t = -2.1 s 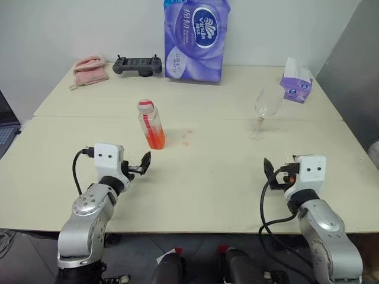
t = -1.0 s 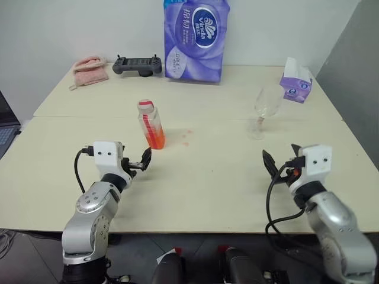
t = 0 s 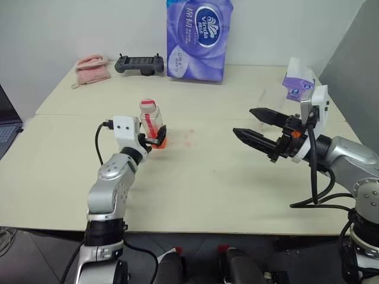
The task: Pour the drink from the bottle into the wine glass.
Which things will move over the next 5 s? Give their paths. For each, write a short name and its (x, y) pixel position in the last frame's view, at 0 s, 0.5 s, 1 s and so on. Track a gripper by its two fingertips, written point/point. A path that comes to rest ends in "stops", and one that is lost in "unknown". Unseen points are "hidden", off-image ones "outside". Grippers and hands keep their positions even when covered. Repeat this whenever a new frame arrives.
clear plastic drink bottle: (152, 126) (152, 126) (153, 126) (157, 125) (182, 125) (202, 126) (208, 128) (209, 131) (214, 131) (220, 129) (220, 129)
white bottle cap with red stripe: (146, 106) (146, 106) (146, 106) (152, 105) (179, 101) (201, 101) (207, 104) (209, 107) (214, 106) (220, 103) (219, 104)
left gripper: (140, 122)/(165, 125) (140, 113)/(167, 115) (142, 109)/(165, 111) (148, 109)/(166, 113) (179, 108)/(193, 116) (204, 110)/(215, 121) (211, 113)/(221, 125) (212, 114)/(222, 126) (219, 114)/(229, 128) (227, 112)/(235, 127) (225, 113)/(233, 129)
right gripper: (233, 129)/(249, 110) (234, 124)/(252, 107) (235, 122)/(255, 104) (229, 116)/(250, 99) (206, 107)/(228, 89) (191, 104)/(214, 87) (188, 104)/(210, 91) (192, 103)/(207, 93) (203, 109)/(211, 94) (220, 115)/(230, 90) (200, 112)/(223, 90)

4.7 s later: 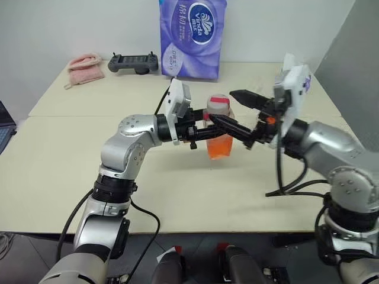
white bottle cap with red stripe: (219, 104) (220, 105) (221, 105) (220, 102) (218, 103) (216, 106) (216, 107) (216, 107) (217, 107) (222, 109) (224, 109)
left gripper: (225, 112)/(233, 128) (225, 114)/(233, 129) (226, 115)/(233, 130) (227, 112)/(235, 127) (225, 113)/(233, 128) (222, 115)/(230, 130) (222, 116)/(230, 131) (222, 117)/(230, 131) (222, 117)/(230, 131) (228, 119)/(235, 135) (231, 120)/(238, 136)
right gripper: (209, 115)/(229, 92) (195, 109)/(219, 88) (200, 103)/(216, 90) (200, 98)/(203, 84) (196, 101)/(206, 81) (191, 105)/(214, 80) (201, 98)/(209, 89) (197, 107)/(213, 91) (198, 110)/(213, 93) (214, 116)/(219, 97) (217, 117)/(226, 95)

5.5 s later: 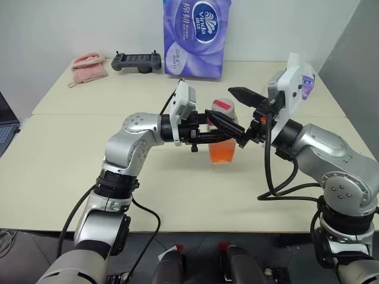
clear plastic drink bottle: (222, 134) (222, 134) (222, 134) (220, 129) (218, 131) (219, 131) (198, 106) (158, 96) (143, 107) (146, 113) (146, 114)
white bottle cap with red stripe: (223, 107) (223, 106) (223, 106) (232, 86) (266, 120) (278, 161) (279, 168) (279, 167) (279, 167) (279, 167) hidden
left gripper: (230, 118)/(237, 134) (230, 118)/(237, 134) (229, 118)/(236, 134) (228, 114)/(236, 129) (227, 115)/(235, 131) (229, 116)/(236, 131) (198, 91)/(213, 100) (149, 81)/(168, 84) (131, 92)/(150, 93) (134, 108)/(154, 110) (130, 132)/(153, 135)
right gripper: (205, 111)/(228, 89) (206, 109)/(225, 91) (204, 108)/(219, 93) (210, 83)/(222, 75) (251, 118)/(266, 113) (267, 154)/(283, 152) (255, 137)/(274, 121) (234, 122)/(252, 97) (222, 115)/(240, 91) (223, 118)/(242, 96) (230, 136)/(249, 117)

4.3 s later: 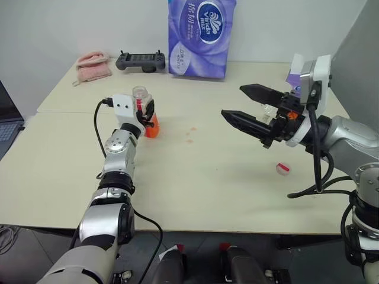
clear plastic drink bottle: (146, 113) (146, 114) (144, 115) (139, 117) stops
clear wine glass: (265, 110) (265, 110) (265, 110) (265, 110) (266, 110) (269, 108) (244, 108) (209, 108) (197, 117) stops
left gripper: (135, 98)/(154, 99) (131, 123)/(153, 125) (139, 140)/(161, 146) (181, 131)/(196, 153) (179, 134)/(194, 155) (178, 131)/(194, 152) (160, 140)/(178, 158) (131, 155)/(154, 167) (125, 158)/(149, 168) (128, 154)/(152, 166) (127, 151)/(152, 162)
right gripper: (221, 111)/(239, 88) (227, 129)/(246, 109) (238, 141)/(259, 127) (258, 130)/(283, 127) (249, 120)/(270, 118) (257, 117)/(265, 116) (235, 118)/(241, 116) (201, 119)/(207, 117) (190, 128)/(199, 124) (187, 130)/(208, 122) (193, 136)/(214, 125)

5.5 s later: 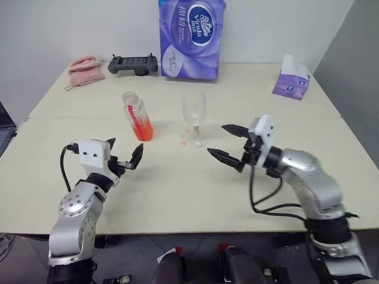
clear plastic drink bottle: (139, 117) (139, 117) (139, 117) (139, 117) (142, 115) (153, 102) (167, 79) (170, 76) (170, 74) (169, 72) (169, 71)
left gripper: (115, 138)/(143, 143) (117, 124)/(145, 128) (130, 118)/(155, 122) (132, 115)/(156, 118) (136, 115)/(154, 120) (143, 99)/(160, 107) (153, 71)/(168, 85) (155, 62)/(162, 80) (156, 60)/(160, 79) (157, 58)/(158, 77) (157, 57)/(156, 76)
right gripper: (207, 149)/(221, 127) (211, 159)/(222, 132) (213, 151)/(227, 125) (217, 147)/(232, 123) (218, 144)/(234, 121) (219, 129)/(238, 107) (218, 109)/(242, 89) (216, 115)/(241, 95) stops

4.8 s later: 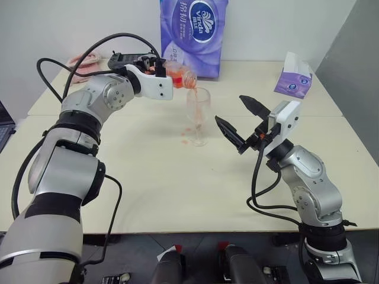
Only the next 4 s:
clear plastic drink bottle: (169, 72) (169, 70) (170, 68) (170, 65) (169, 66) (171, 62) (144, 84) (128, 105) (129, 114)
left gripper: (156, 57)/(156, 76) (157, 56)/(156, 75) (158, 54)/(156, 73) (159, 51)/(155, 69) (158, 51)/(154, 70) (156, 55)/(164, 71) (133, 87)/(150, 92) (121, 108)/(139, 109) (124, 116)/(141, 118)
right gripper: (215, 116)/(239, 96) (215, 116)/(240, 96) (216, 116)/(240, 96) (216, 116)/(240, 96) (216, 116)/(240, 96) (215, 117)/(239, 97) (214, 146)/(233, 122) (212, 155)/(229, 129) (212, 153)/(230, 128)

